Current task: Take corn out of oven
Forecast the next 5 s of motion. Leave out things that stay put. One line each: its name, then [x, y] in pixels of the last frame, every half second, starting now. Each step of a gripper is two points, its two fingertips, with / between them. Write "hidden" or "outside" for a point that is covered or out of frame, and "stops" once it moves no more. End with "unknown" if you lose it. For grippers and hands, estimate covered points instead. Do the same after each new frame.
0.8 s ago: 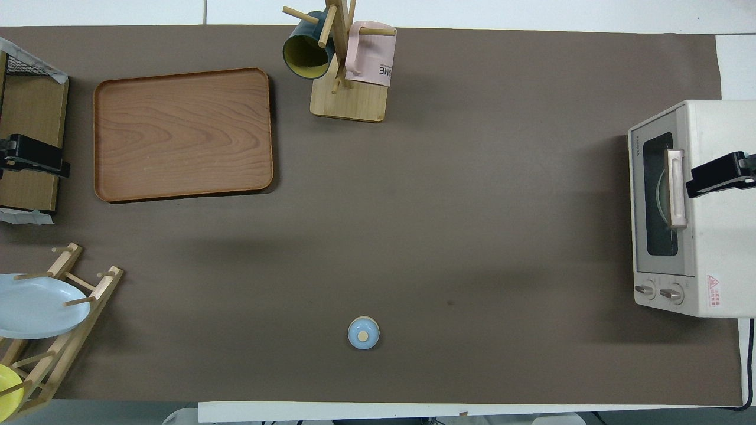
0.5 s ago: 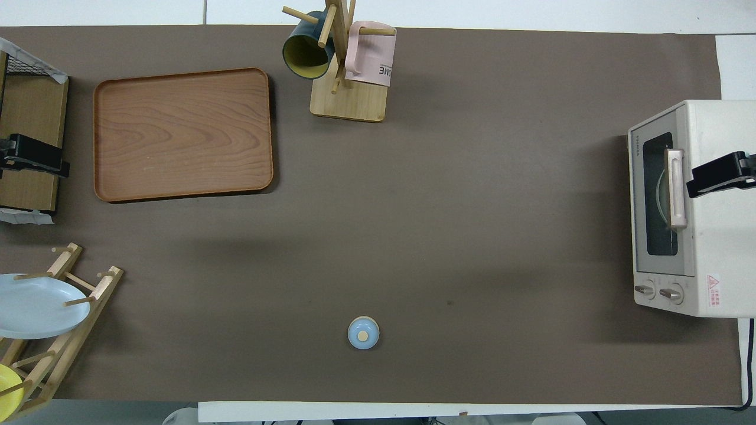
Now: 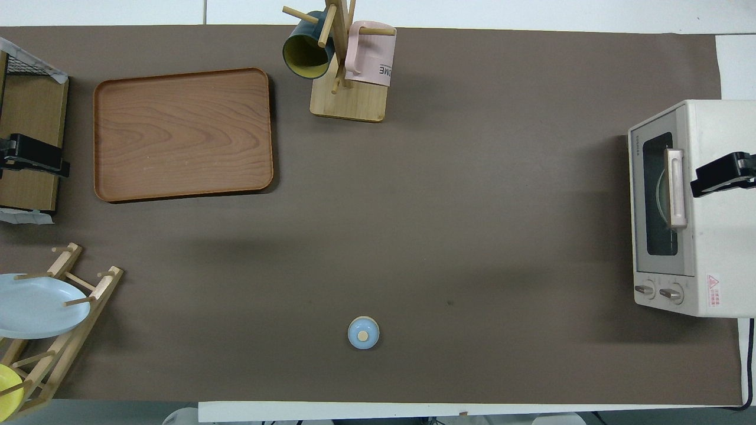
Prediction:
toaster oven door: [659, 191] [659, 191] [659, 191] [656, 191] [615, 195] [597, 200] stops
light green plate: hidden hidden hidden hidden [676, 201] [654, 201] hidden [651, 201] [651, 201] hidden [530, 192]
yellow corn cob: hidden hidden hidden hidden [678, 208] [657, 208] hidden hidden hidden hidden [541, 195]
robot's right gripper: outside/[700, 190] [711, 176]/[707, 176] [682, 181]/[681, 181] [668, 183]/[667, 183] [583, 172]/[582, 172] [539, 164]/[537, 164] [575, 170]/[545, 166] [614, 193]/[584, 188] [622, 197]/[596, 194] [613, 198]/[606, 198] [525, 184]/[524, 184]

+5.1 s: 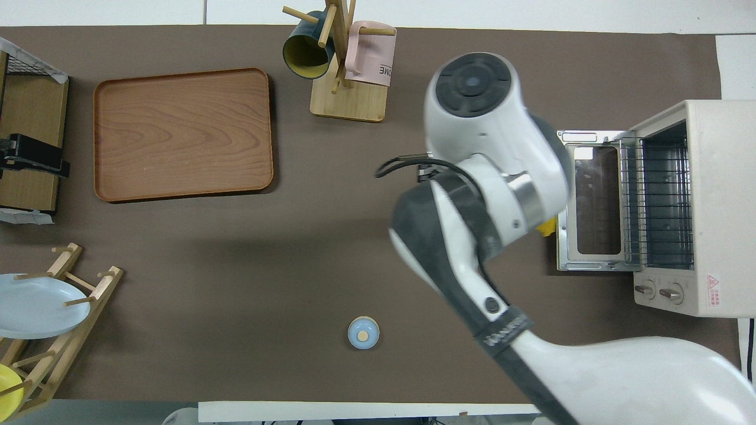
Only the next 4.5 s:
toaster oven door: [594, 201] [594, 201] [594, 201] [594, 201] [594, 201] [594, 201] [604, 198] [652, 192] [659, 191] [659, 191]
light green plate: [530, 192] [360, 210] [357, 205] stops
yellow corn cob: [541, 195] [383, 216] [361, 210] [347, 210] [346, 210] [341, 206] [199, 156] [162, 129] [147, 127] [151, 127]
robot's left gripper: [60, 169]/outside [57, 170]/outside [92, 178]/[32, 184] [278, 192]/[230, 204] [349, 188]/[312, 201] [341, 187]/[322, 195] [191, 131]/[169, 136] [171, 114]/[132, 115] [95, 145]/[33, 150] [52, 157]/outside
robot's right gripper: [464, 187]/[463, 187] [325, 203]/[323, 203] [339, 171]/[319, 163] [492, 157]/[469, 154] [538, 195]/[536, 195] [551, 199]/[550, 199] [565, 192]/[564, 193] [659, 181]/[657, 182] [712, 180]/[678, 186] outside/[701, 185]

